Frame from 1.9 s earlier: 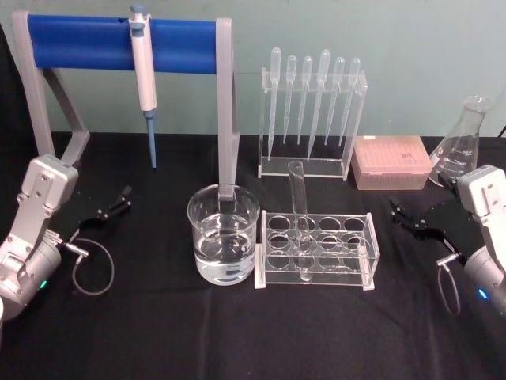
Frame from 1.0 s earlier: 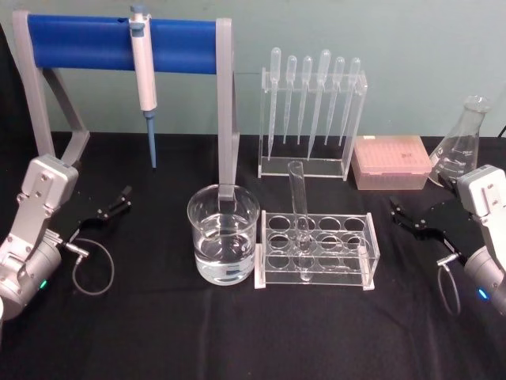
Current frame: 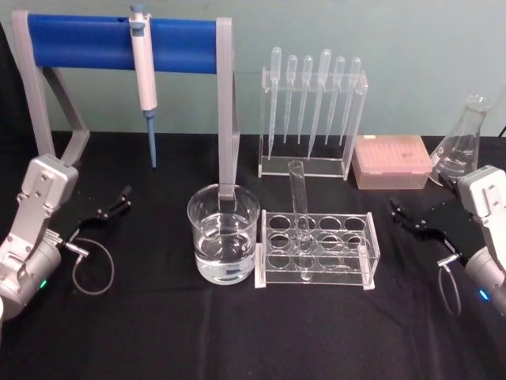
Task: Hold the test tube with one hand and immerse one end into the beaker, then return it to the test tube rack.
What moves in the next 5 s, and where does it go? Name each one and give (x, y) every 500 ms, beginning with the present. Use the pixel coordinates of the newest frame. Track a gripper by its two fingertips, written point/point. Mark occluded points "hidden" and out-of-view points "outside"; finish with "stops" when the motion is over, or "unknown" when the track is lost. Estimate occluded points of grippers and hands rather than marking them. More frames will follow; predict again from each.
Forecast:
glass test tube: (300, 222) (300, 222) (300, 222) (300, 222) (301, 221) (301, 221) (307, 201) (316, 168) (320, 155) stops
robot's right gripper: (394, 204)/(439, 180) (401, 228)/(449, 200) (335, 245)/(378, 210) (282, 221)/(322, 188) (274, 215)/(306, 190) (287, 209)/(298, 200) (298, 186)/(308, 178) (307, 146)/(319, 138) stops

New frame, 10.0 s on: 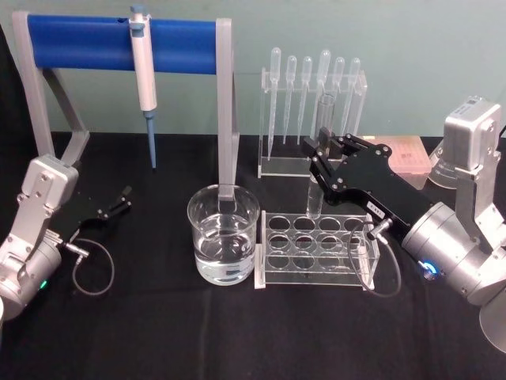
glass test tube: (320, 156) (320, 156) (320, 156) (320, 156) (320, 156) (320, 156) (320, 156) (320, 156) (320, 156) (280, 143) (231, 143)
robot's right gripper: (307, 147)/(318, 139) (307, 147)/(318, 139) (307, 147)/(318, 139) (307, 147)/(318, 139) (307, 147)/(318, 139) (307, 147)/(318, 139) (307, 147)/(318, 139) (307, 147)/(318, 139) (307, 147)/(318, 139) (275, 132)/(287, 124) (213, 129)/(223, 121)

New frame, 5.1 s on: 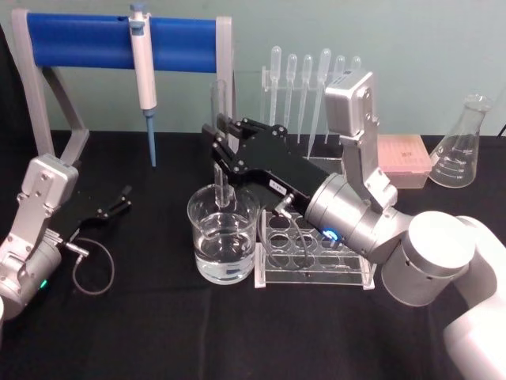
glass test tube: (221, 143) (221, 178) (221, 193) (221, 205) stops
robot's right gripper: (207, 135)/(217, 127) (207, 167)/(217, 159) (208, 184)/(218, 175) (208, 193)/(217, 185) stops

